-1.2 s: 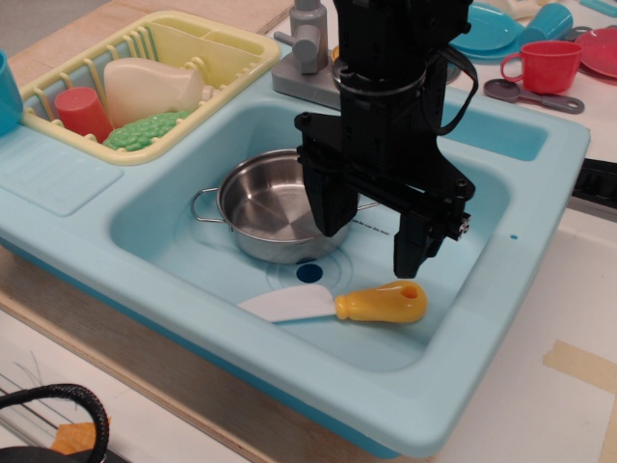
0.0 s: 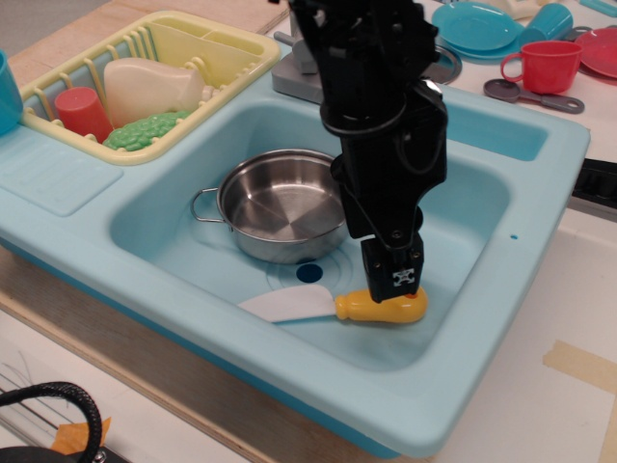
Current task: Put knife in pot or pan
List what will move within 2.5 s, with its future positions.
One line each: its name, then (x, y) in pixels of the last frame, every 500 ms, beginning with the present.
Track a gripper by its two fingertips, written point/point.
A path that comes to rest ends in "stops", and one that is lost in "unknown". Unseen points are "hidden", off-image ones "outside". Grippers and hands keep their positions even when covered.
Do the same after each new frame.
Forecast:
toy knife with yellow handle: (331, 304) (331, 304) (331, 304) (325, 285) (312, 242) (300, 198)
black robot gripper: (372, 243)/(386, 298) (366, 260)/(379, 315) (371, 282)/(383, 337) (378, 275)/(388, 302) (375, 235)/(384, 260) (372, 195)/(381, 218)

